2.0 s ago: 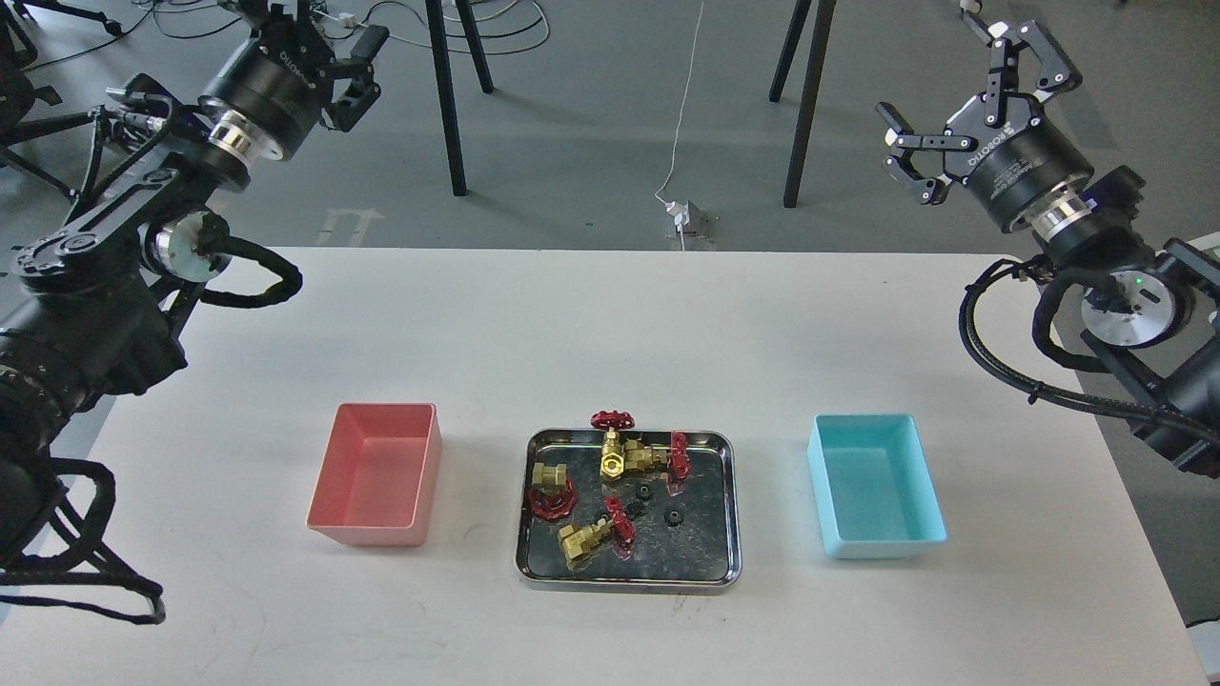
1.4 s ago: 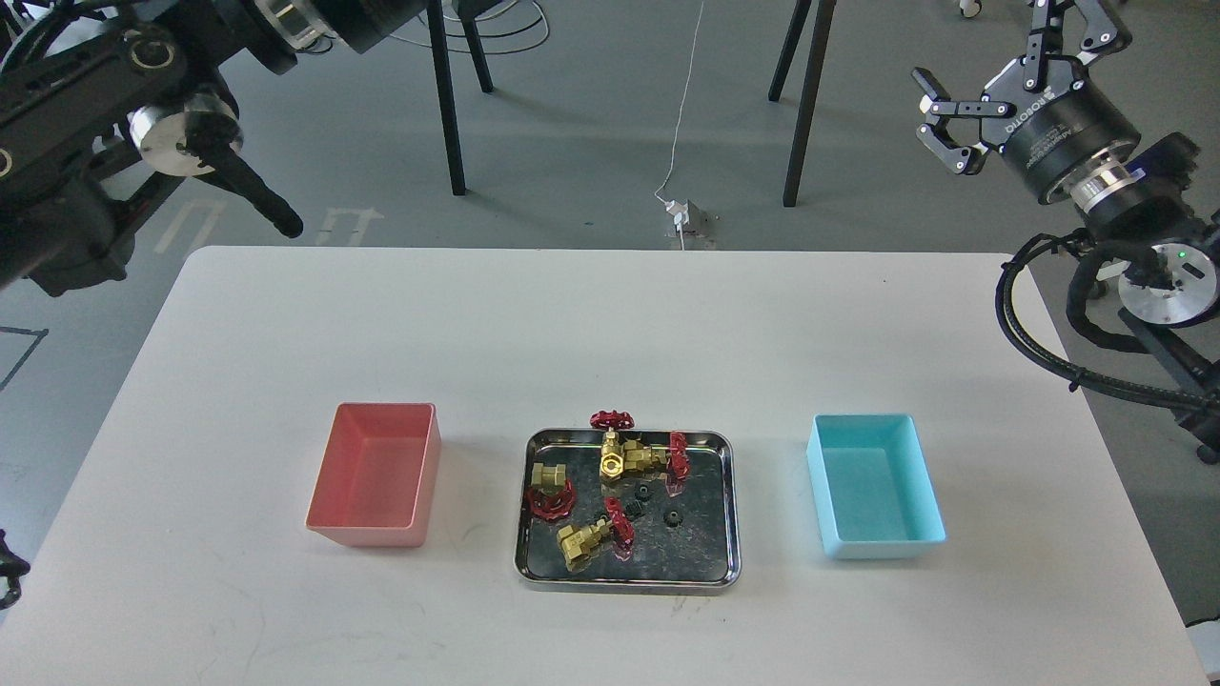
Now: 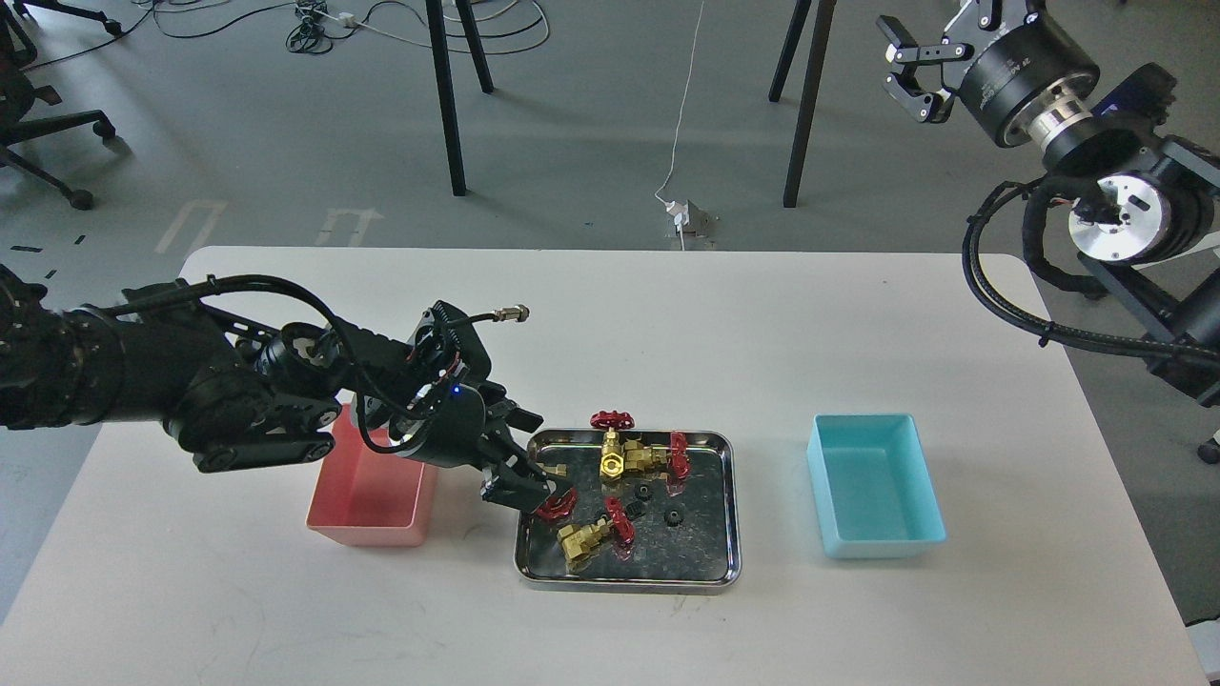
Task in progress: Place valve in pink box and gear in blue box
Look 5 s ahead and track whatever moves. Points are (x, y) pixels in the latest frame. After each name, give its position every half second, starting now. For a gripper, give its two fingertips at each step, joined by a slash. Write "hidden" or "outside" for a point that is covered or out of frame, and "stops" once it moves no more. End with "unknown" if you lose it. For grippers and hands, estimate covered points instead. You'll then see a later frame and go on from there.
brass valve with red handwheel: (551, 490) (542, 466) (529, 433) (517, 400) (378, 422) (379, 442) (385, 468) stops
robot's left gripper: (557, 483)/(528, 428) (550, 489)/(529, 448) (544, 469)/(540, 461) (505, 388)/(501, 382) (364, 413)/(359, 406) (362, 436)/(356, 428) (383, 466)/(365, 442) (397, 418)/(360, 377) (435, 123)/(404, 144) (501, 11)/(517, 99) (510, 55)/(532, 142)
robot's right gripper: outside/(883, 16) outside/(887, 27) outside/(890, 43) outside outside outside outside outside/(896, 21) (752, 191)/(812, 209) (716, 499)/(766, 451) (654, 528)/(680, 489)

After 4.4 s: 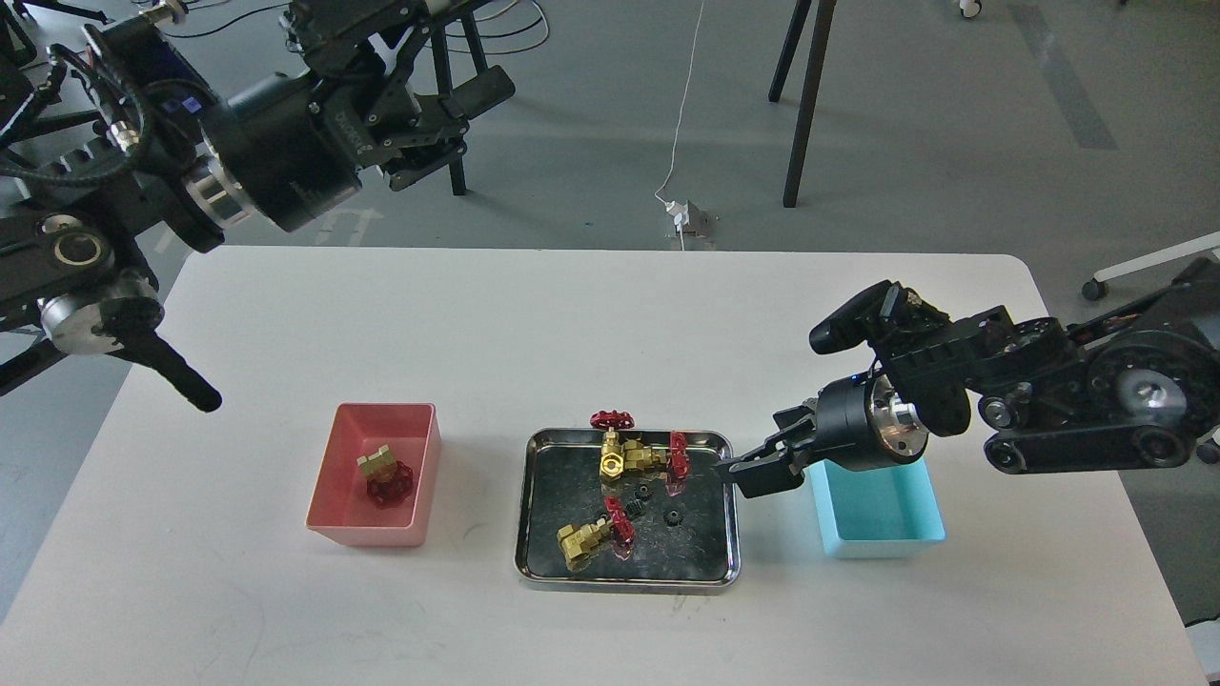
robot's left gripper: (489, 10)/(505, 97) (516, 49)/(537, 136) (507, 72)/(532, 158) (509, 82)/(533, 167) (507, 89)/(531, 174) (504, 94)/(528, 179) (503, 97)/(527, 182) (511, 108)/(535, 192) stops
robot's right gripper: (723, 476)/(775, 431) (657, 529)/(684, 491) (666, 513)/(692, 479) (666, 518)/(694, 488) (661, 516)/(689, 485) (664, 516)/(691, 486) (658, 529)/(683, 500) (660, 531)/(681, 507) (659, 528)/(679, 506) (665, 529)/(675, 518) (664, 522)/(669, 517)

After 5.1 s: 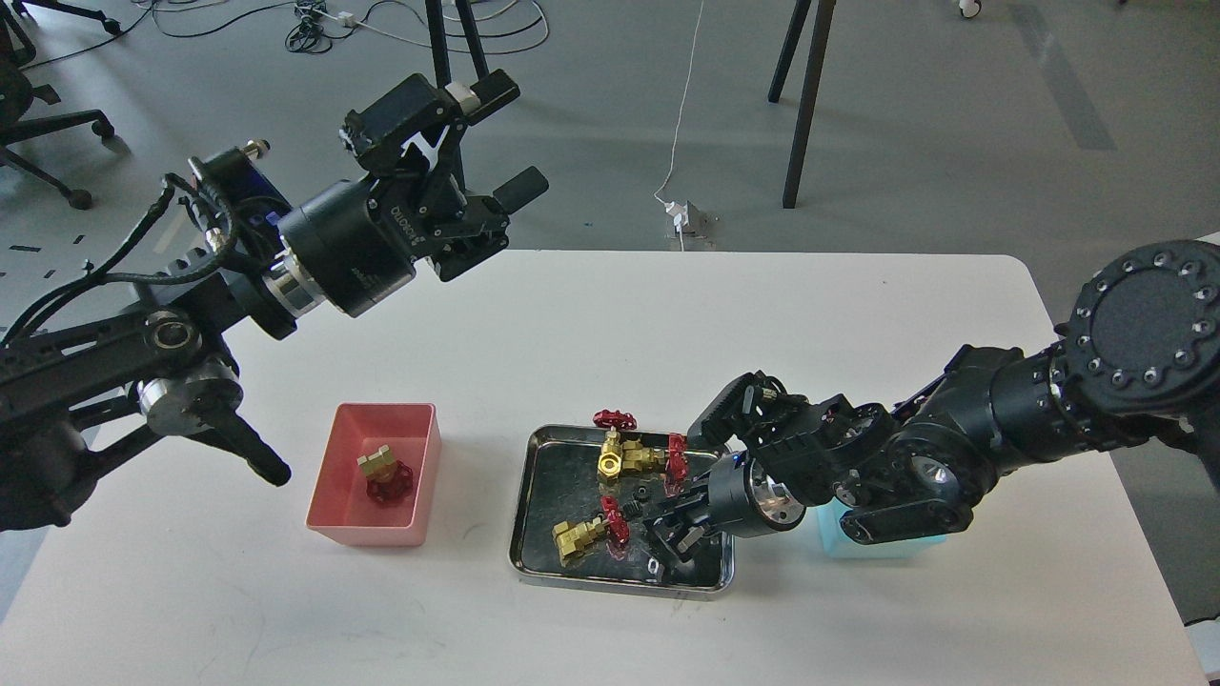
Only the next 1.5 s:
small black gear: (652, 524) (825, 427) (835, 488) (883, 503)
robot's left gripper: (511, 109)/(535, 193) (526, 125)/(549, 207) (543, 152)/(564, 230) (404, 15)/(464, 107)
robot's right gripper: (653, 524)/(658, 519) (813, 430)/(819, 427) (829, 460)/(889, 445) (801, 125)/(832, 187)

